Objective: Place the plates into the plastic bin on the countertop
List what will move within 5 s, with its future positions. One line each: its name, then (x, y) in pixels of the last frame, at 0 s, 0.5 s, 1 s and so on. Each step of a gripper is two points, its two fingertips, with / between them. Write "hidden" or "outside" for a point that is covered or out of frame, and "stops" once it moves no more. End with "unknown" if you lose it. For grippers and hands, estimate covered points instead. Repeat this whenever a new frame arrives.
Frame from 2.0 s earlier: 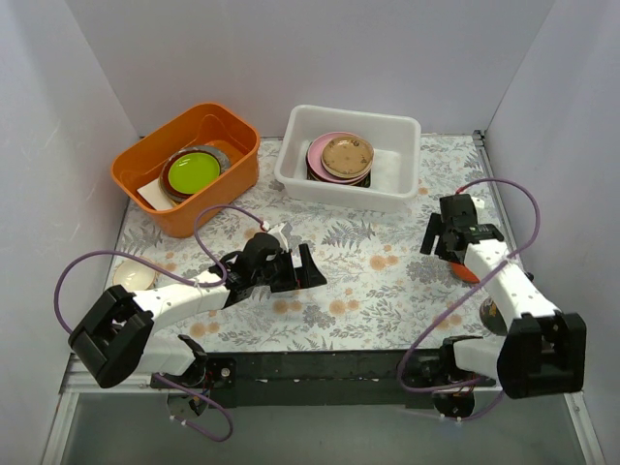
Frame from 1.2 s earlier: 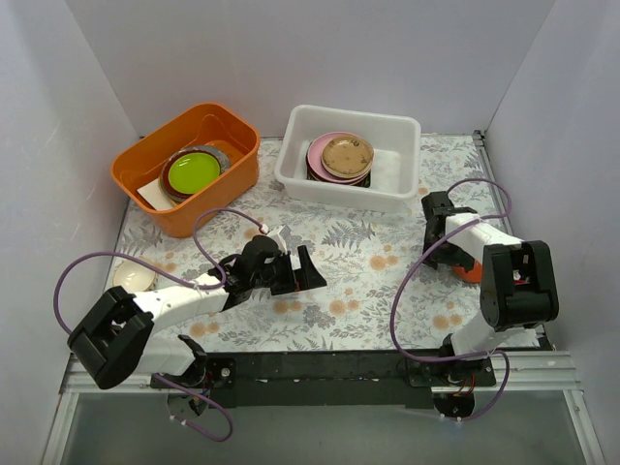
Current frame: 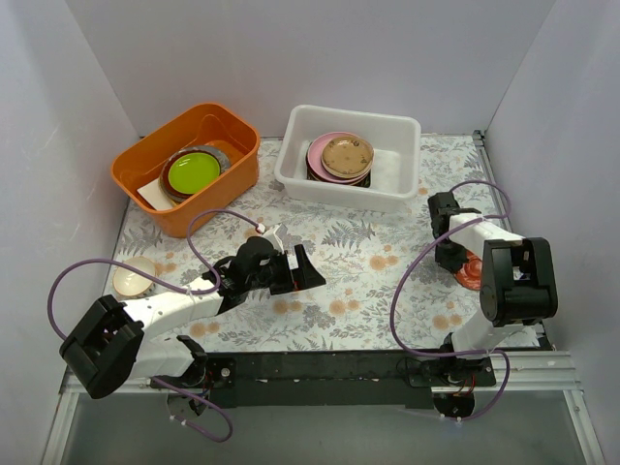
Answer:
small red-orange plate: (473, 271) (465, 268) (467, 268) (467, 268) (467, 268) hidden hidden hidden hidden (460, 265) (411, 262)
robot's right gripper: (453, 271)/(454, 271) (411, 269)/(411, 269) (408, 262)/(408, 262) (424, 268)/(438, 265) (446, 273)/(456, 270) (452, 272)/(462, 267) (447, 273)/(458, 269) (453, 275)/(463, 271) (460, 272)/(460, 272) (448, 272)/(448, 272) (402, 269)/(402, 269)

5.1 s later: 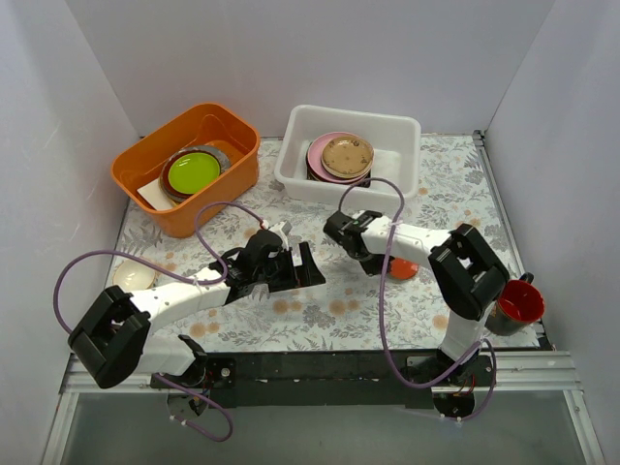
small red-orange plate: (399, 262) (374, 271) (367, 278) (364, 281) (362, 280) (361, 279) (361, 279) (361, 279) (355, 280) (354, 273) (352, 225)
robot's left gripper: (297, 285)/(325, 280) (285, 289)/(314, 285) (273, 280)/(302, 275) (268, 281)/(298, 276) (267, 281)/(297, 276) (254, 281)/(288, 278) (240, 279)/(274, 274) stops
robot's right gripper: (387, 270)/(387, 270) (365, 282)/(365, 282) (354, 292)/(356, 291) (338, 297)/(348, 289) (321, 289)/(347, 273) (366, 265)/(395, 264) (372, 277)/(393, 281) (369, 281)/(379, 284) (372, 283)/(372, 283) (373, 277)/(373, 277) (370, 226)/(370, 226)

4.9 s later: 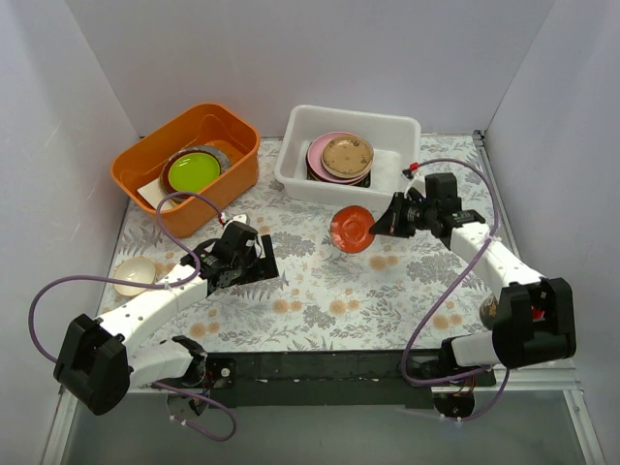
small red-orange plate: (353, 230) (348, 190) (342, 151) (344, 148) (348, 147) (347, 152) stops
robot's left gripper: (243, 277)/(276, 270) (243, 279)/(276, 272) (243, 284)/(276, 276) (243, 284)/(276, 276) (243, 283)/(276, 275) (243, 282)/(276, 274) (242, 281)/(275, 274) (243, 278)/(276, 273) (250, 272)/(282, 269) (250, 257)/(280, 253) (257, 256)/(286, 252)
robot's right gripper: (371, 230)/(371, 230) (362, 178)/(362, 178) (357, 151)/(357, 151) (359, 150)/(359, 150) (364, 149)/(364, 149) (363, 156)/(363, 156) (359, 155)/(366, 160) (368, 136)/(377, 142) (384, 167)/(404, 173) (398, 238)/(425, 243) (401, 274)/(429, 281)

